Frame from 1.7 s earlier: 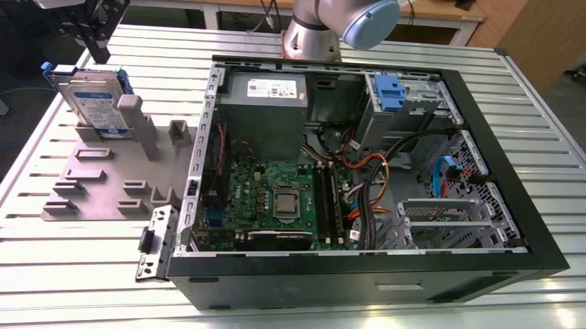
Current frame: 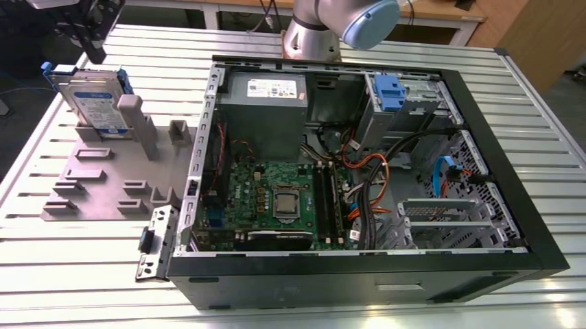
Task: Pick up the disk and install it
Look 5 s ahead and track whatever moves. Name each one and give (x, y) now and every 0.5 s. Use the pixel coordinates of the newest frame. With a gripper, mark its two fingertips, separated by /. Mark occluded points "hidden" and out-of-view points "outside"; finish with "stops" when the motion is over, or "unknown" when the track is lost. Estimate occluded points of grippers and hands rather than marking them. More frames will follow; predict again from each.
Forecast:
black robot gripper: (96, 62)/(101, 58) (94, 62)/(98, 58) (92, 62)/(96, 58) (89, 62)/(93, 58) (88, 62)/(93, 58) (87, 62)/(92, 58) (86, 62)/(90, 58) (85, 62)/(89, 58) (84, 62)/(89, 58) (83, 62)/(87, 58) (78, 62)/(83, 57)

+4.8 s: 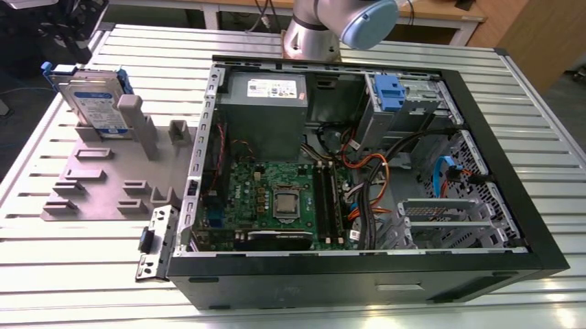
black robot gripper: (82, 62)/(86, 58) (73, 62)/(78, 57) (65, 61)/(70, 57) (58, 61)/(63, 56) (52, 60)/(57, 56) (49, 60)/(54, 56) stops

